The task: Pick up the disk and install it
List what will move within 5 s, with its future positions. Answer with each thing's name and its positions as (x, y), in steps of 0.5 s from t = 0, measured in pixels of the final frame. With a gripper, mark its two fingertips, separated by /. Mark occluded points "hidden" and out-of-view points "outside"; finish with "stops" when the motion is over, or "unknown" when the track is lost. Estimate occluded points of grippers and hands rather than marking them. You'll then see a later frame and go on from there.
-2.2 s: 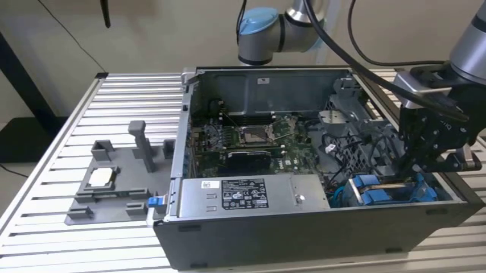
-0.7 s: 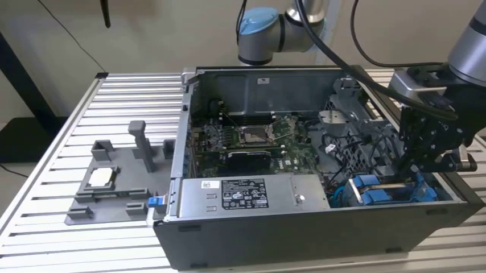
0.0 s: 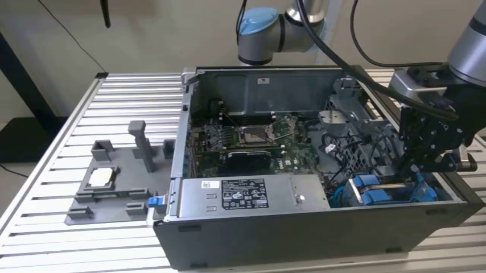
gripper: (401, 170)/(404, 175) (401, 170)/(404, 174) (401, 170)/(404, 175) (401, 170)/(404, 175) (400, 171)/(403, 175) (399, 173)/(402, 177) (398, 173)/(402, 178) (399, 169)/(405, 178) (403, 163)/(409, 172) (407, 158)/(413, 166) (410, 153)/(416, 161)

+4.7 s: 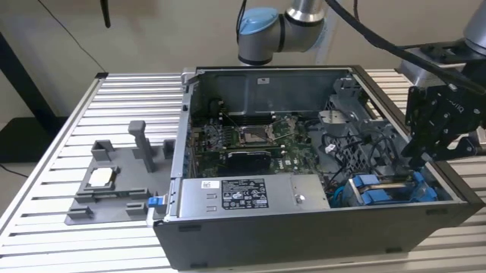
gripper: (408, 156)/(414, 164) (410, 152)/(417, 160) (410, 152)/(417, 160) (408, 151)/(414, 160) (401, 150)/(407, 158) (398, 147)/(403, 155) (395, 144)/(401, 152) (391, 141)/(396, 149) (385, 137)/(390, 145) (381, 134)/(387, 141) (380, 133)/(386, 140)

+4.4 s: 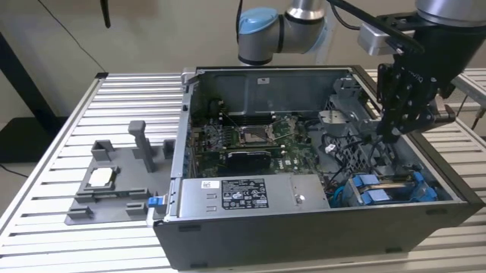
gripper: (382, 134)/(387, 142) (380, 133)/(386, 140) (378, 132)/(384, 139) (375, 132)/(381, 139) (371, 132)/(377, 139) (367, 132)/(373, 139) (364, 133)/(369, 140) (361, 134)/(367, 141) stops

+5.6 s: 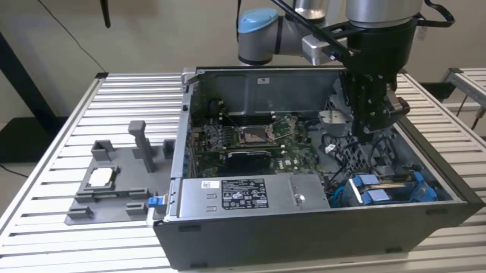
black cable with connector: (345, 153) (345, 153) (345, 152) (345, 152) (346, 153) (348, 153) (351, 154) (355, 155) stops
gripper: (358, 135)/(363, 141) (358, 135)/(363, 141) (359, 136)/(362, 139) (360, 137)/(362, 139) (360, 137)/(362, 139) (363, 140)/(365, 143) (369, 146)/(371, 148) (375, 152)/(377, 155) (376, 155)/(379, 157) stops

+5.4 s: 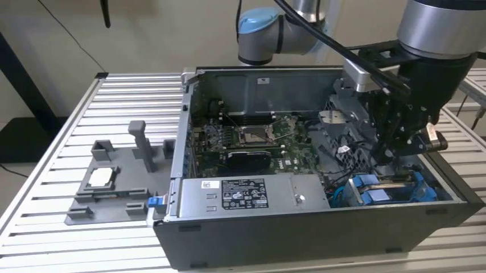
gripper: (379, 157)/(381, 160) (382, 160)/(384, 163) (385, 162)/(387, 165) (387, 163)/(390, 166) (389, 164)/(391, 167) (389, 164)/(391, 167) (388, 165)/(391, 168) (388, 166)/(390, 169) stops

